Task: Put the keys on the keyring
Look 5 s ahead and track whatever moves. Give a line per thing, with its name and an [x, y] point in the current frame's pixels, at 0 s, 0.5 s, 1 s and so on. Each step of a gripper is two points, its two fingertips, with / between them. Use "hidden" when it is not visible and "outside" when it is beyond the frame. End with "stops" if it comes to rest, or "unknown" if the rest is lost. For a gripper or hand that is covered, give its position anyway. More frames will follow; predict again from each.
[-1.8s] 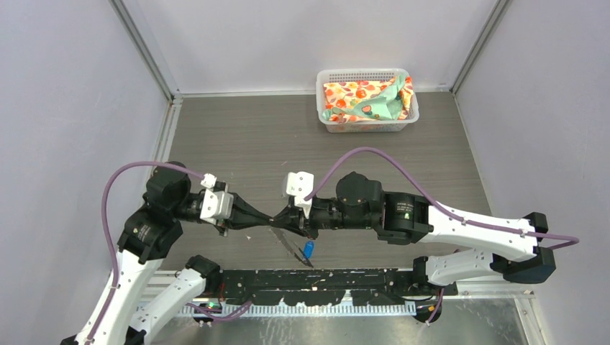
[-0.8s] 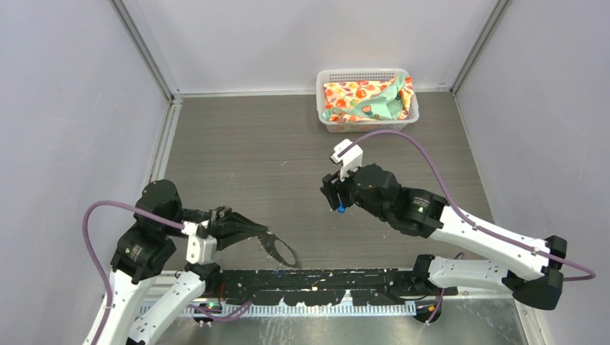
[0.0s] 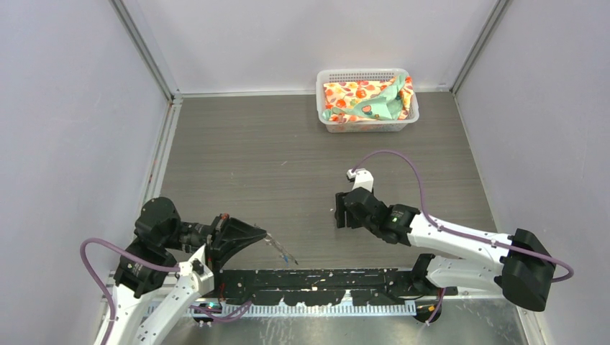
blue-tagged key A: [287, 258] [277, 265] [277, 260] [272, 266] [282, 256] [280, 260] [274, 266] [284, 252] [283, 256] [271, 267] [271, 265]
blue-tagged key B: hidden [341, 205] [341, 205] [341, 205] [341, 207] [340, 209] [340, 210] [340, 210] [339, 209] [335, 203] [329, 193]
robot's left gripper: [267, 233]/[267, 234] [267, 230]/[267, 231] [268, 228]/[268, 229] [268, 228]/[268, 229] [267, 228]/[267, 229] [266, 227]/[266, 227] [266, 227]/[266, 227] [266, 226]/[266, 226] [266, 225]/[266, 225] [266, 224]/[266, 224] [270, 219]/[270, 220]
robot's right gripper: [337, 215]/[355, 211] [339, 215]/[358, 214] [340, 207]/[354, 206] [338, 200]/[350, 194] [332, 196]/[342, 190] [332, 204]/[343, 201] [338, 196]/[349, 189] [341, 209]/[347, 200] [342, 206]/[345, 202] [335, 193]/[335, 193] [328, 188]/[328, 188]

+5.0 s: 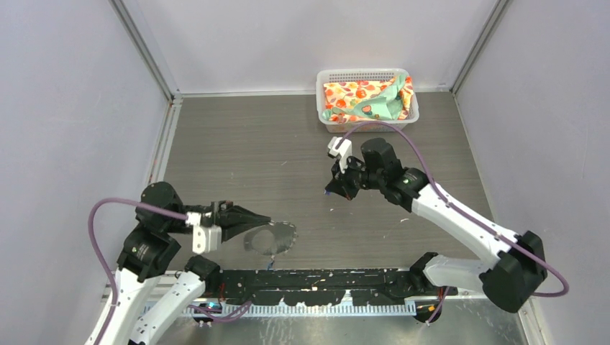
large flat metal keyring: [271, 238] [281, 235] [281, 241] [280, 244] [278, 241] [276, 239] [280, 237] [284, 236] [282, 240] stops
blue-tagged key A: [271, 265] [290, 249] [282, 262] [280, 272] hidden hidden hidden [283, 256] [287, 259] [290, 255] hidden
blue-tagged key B: [329, 193] [315, 204] [299, 215] hidden hidden hidden hidden hidden hidden hidden hidden
robot's right gripper: [327, 188]/[327, 188] [315, 200]/[315, 200] [297, 212]/[297, 212] [292, 221]/[292, 221] [287, 225]/[287, 225] [287, 228]/[287, 228] [289, 222]/[289, 222] [288, 220]/[288, 220] [288, 220]/[288, 220] stops

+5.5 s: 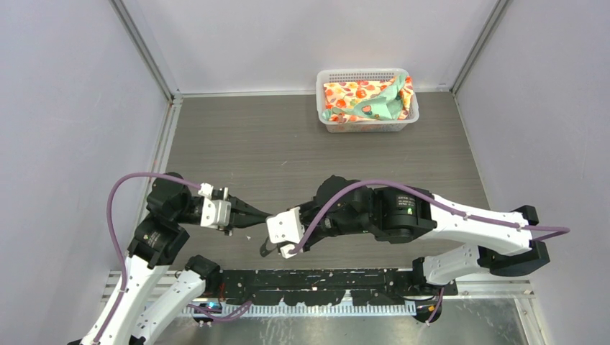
large flat metal keyring: [274, 238] [274, 244] [275, 245] [279, 240] [285, 235] [287, 231] [288, 222] [287, 216] [274, 216] [268, 206] [266, 196]
blue-tagged key A: hidden hidden [284, 258] [284, 249] [286, 249] [288, 251] [290, 242] [286, 237] [262, 248] [271, 232] [280, 197]
blue-tagged key B: hidden hidden hidden hidden hidden hidden hidden hidden [278, 262] [282, 274] [282, 274]
robot's left gripper: [277, 217]/[276, 218] [276, 219]/[276, 220] [276, 217]/[276, 218] [276, 213]/[276, 214] [277, 211]/[277, 212] [278, 207]/[278, 208] [277, 199]/[278, 200] [273, 186]/[273, 187] [264, 185]/[264, 186] [261, 183]/[262, 183] [252, 183]/[252, 183]
robot's right gripper: [280, 223]/[280, 223] [276, 222]/[276, 222] [277, 216]/[277, 216] [276, 212]/[276, 210] [277, 202]/[277, 196] [279, 204]/[280, 195] [278, 195]/[280, 182] [272, 195]/[274, 182] [263, 188]/[266, 170] [312, 190]/[321, 169] [307, 268]/[312, 245]

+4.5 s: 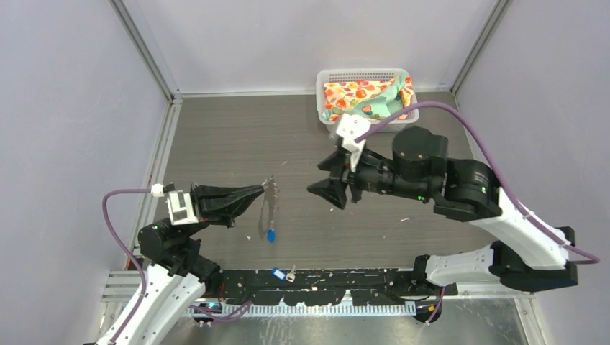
large flat metal keyring: [268, 207] [266, 197] [253, 213] [256, 206] [254, 206] [252, 214] [256, 226] [271, 247] [273, 263] [274, 273] [273, 273]
blue-tagged key A: [271, 234] [280, 200] [255, 244] [270, 222] [265, 215] [252, 236] [263, 245] [284, 268] [288, 279] [293, 280] [296, 272]
blue-tagged key B: [282, 274] [282, 274] [280, 274] [278, 273] [278, 274] [285, 266] [312, 233] [315, 219] [297, 237] [293, 239] [306, 226]
robot's left gripper: [262, 184]/[262, 185] [253, 182]/[254, 183] [245, 189]/[245, 190] [241, 190]/[241, 191] [238, 191]/[239, 192] [239, 192]/[239, 193] [245, 203]/[245, 204] [261, 228]/[261, 229] [261, 233]/[261, 234] [258, 232]/[258, 233] [264, 214]/[265, 225]
robot's right gripper: [307, 187]/[316, 166] [307, 265]/[312, 242] [280, 277]/[282, 258] [281, 282]/[282, 267] [287, 280]/[287, 271] [292, 265]/[292, 265] [316, 229]/[316, 229] [310, 218]/[310, 218] [289, 243]/[289, 243] [292, 243]/[292, 243] [323, 233]/[323, 232]

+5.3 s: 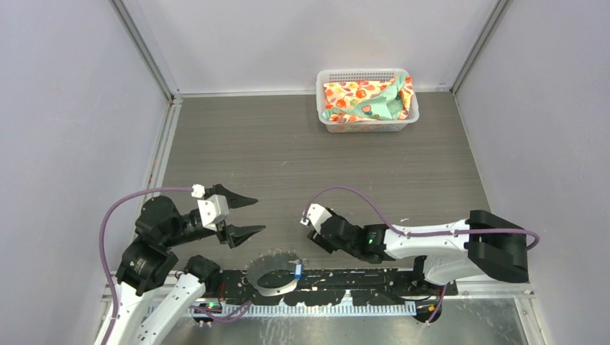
large flat metal keyring: [274, 273] [272, 274] [268, 261] [276, 224] [277, 215] [277, 215] [286, 217] [296, 219] [299, 218] [298, 215] [298, 213]
blue-tagged key A: [298, 271] [297, 273] [295, 263] hidden hidden hidden hidden [323, 229] [325, 229] stops
robot's left gripper: [259, 201]/[266, 224] [239, 182]/[258, 205] [232, 181]/[252, 205] [231, 180]/[252, 204] [226, 176]/[251, 197] [208, 176]/[236, 196] [215, 186]/[238, 210] [230, 195]/[247, 220] stops
robot's right gripper: [320, 237]/[329, 223] [266, 269]/[270, 248] [278, 258]/[282, 241] [291, 219]/[299, 205] [256, 214]/[264, 198] [250, 215]/[255, 204] [267, 211]/[267, 211] [267, 210]/[272, 200] [274, 211]/[280, 202] stops

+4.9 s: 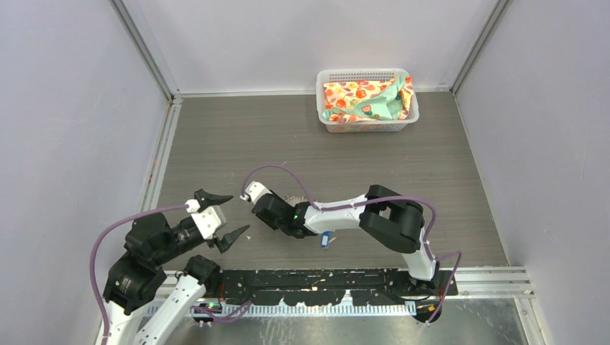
large flat metal keyring: [297, 214] [300, 209] [302, 206] [304, 204] [304, 203] [304, 203] [306, 203] [308, 203] [310, 195] [311, 182] [311, 172]
blue-tagged key A: [327, 233] [325, 232] [325, 230] [325, 227] [326, 226] [326, 226] [326, 226] [326, 226] [334, 209] [332, 177] [321, 151]
robot's left gripper: [234, 197]/[250, 223] [234, 198]/[250, 225] [235, 199]/[249, 225] [246, 196]/[261, 222] [258, 187]/[259, 212] [279, 187]/[269, 202] [283, 181]/[276, 191] [288, 182]/[283, 189] [288, 187]/[285, 190] [288, 194]/[287, 194] [284, 198]/[283, 198]
robot's right gripper: [271, 214]/[278, 206] [276, 207]/[280, 203] [284, 206]/[284, 206] [285, 202]/[306, 187] [304, 195]/[326, 186] [317, 187]/[340, 183] [326, 186]/[347, 184] [327, 186]/[347, 184] [328, 186]/[346, 185] [327, 189]/[345, 187] [329, 192]/[349, 189]

